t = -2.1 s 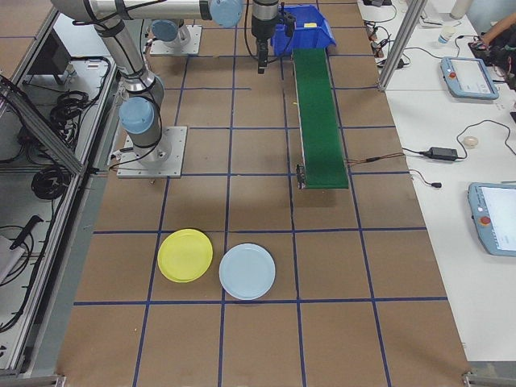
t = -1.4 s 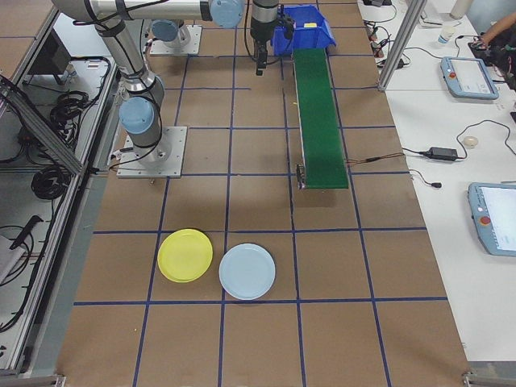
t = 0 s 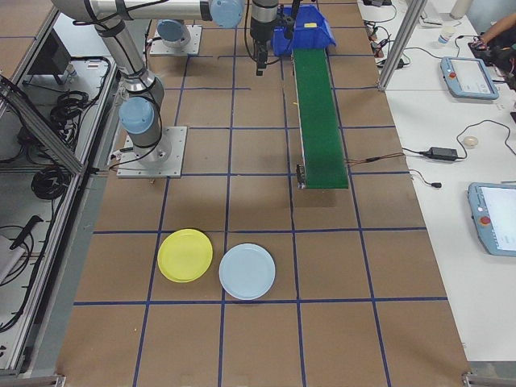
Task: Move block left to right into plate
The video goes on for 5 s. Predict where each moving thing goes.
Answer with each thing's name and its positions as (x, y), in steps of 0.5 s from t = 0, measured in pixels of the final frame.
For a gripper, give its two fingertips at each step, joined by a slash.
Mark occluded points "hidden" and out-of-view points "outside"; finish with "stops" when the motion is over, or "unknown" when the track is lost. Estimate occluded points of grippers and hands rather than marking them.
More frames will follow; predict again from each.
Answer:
purple block: hidden hidden hidden hidden hidden (307, 36) (308, 46) (308, 56) (309, 61) (309, 67) (309, 70)
robot's left gripper: (295, 15)/(293, 25) (293, 26)/(292, 33) (292, 29)/(291, 32) (300, 11)/(300, 14) (303, 12)/(303, 16) (308, 34)/(308, 40) (310, 40)/(309, 50) (311, 29)/(311, 39) (313, 9)/(316, 18) (312, 15)/(314, 24) (310, 30)/(311, 35)
robot's right gripper: (257, 59)/(260, 75) (257, 60)/(260, 76) (257, 60)/(260, 76) (257, 60)/(260, 76) (257, 60)/(260, 76) (257, 60)/(260, 76) (259, 58)/(263, 74) (265, 56)/(271, 72) (296, 55)/(302, 73) (312, 63)/(316, 82) (316, 72)/(316, 91)

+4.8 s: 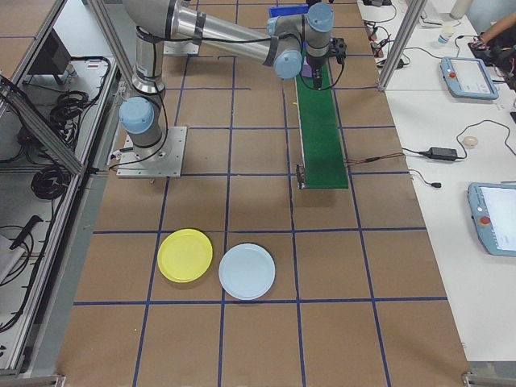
purple block: (309, 70) hidden hidden hidden (313, 89) (314, 93) (314, 96) (316, 113) (319, 136) (316, 165) (282, 221)
yellow block: hidden hidden (313, 15) (310, 24) (307, 31) hidden hidden hidden hidden (314, 65) (314, 71)
robot's left gripper: (311, 25)/(312, 32) (311, 31)/(311, 34) (313, 11)/(314, 15) (308, 12)/(308, 16) (307, 34)/(307, 39) (311, 43)/(311, 52) (313, 40)/(312, 50) (305, 14)/(305, 25) outside outside outside
robot's right gripper: (315, 69)/(316, 88) (318, 74)/(315, 94) (318, 76)/(313, 95) (317, 78)/(311, 97) (317, 78)/(311, 97) (316, 79)/(311, 98) (317, 85)/(312, 101) (319, 102)/(319, 112) (326, 123)/(330, 132) (301, 186)/(308, 196) (265, 237)/(275, 251)

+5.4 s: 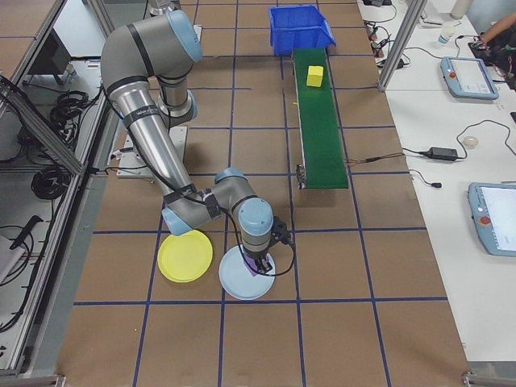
purple block: (256, 264) (253, 270) (251, 276) stops
yellow block: (314, 76) (315, 82) (316, 87) (317, 93) (317, 98) (318, 103) (318, 110) (317, 119) (316, 129) (280, 163) (231, 209)
robot's right gripper: (250, 250)/(264, 273) (252, 246)/(266, 269) (291, 181)/(305, 201) (309, 124)/(316, 143) (322, 99)/(323, 118) (327, 95)/(324, 115) (328, 97)/(325, 116) (324, 112)/(323, 118) (321, 125)/(323, 130) (286, 166)/(288, 171) (231, 219)/(232, 223)

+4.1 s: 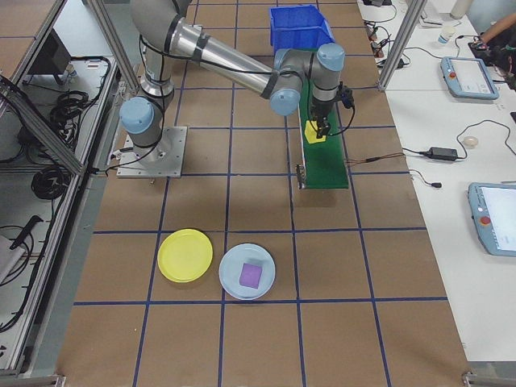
yellow block: (315, 131) (266, 177) (217, 222) (193, 243) stops
robot's right gripper: (316, 131)/(318, 136) (269, 184)/(270, 189) (219, 226)/(219, 236) (191, 230)/(189, 256) (193, 231)/(191, 257) (246, 203)/(251, 227) (286, 121)/(293, 139) (282, 72)/(284, 90) (270, 51)/(271, 67) (265, 49)/(266, 65) (266, 52)/(269, 69)

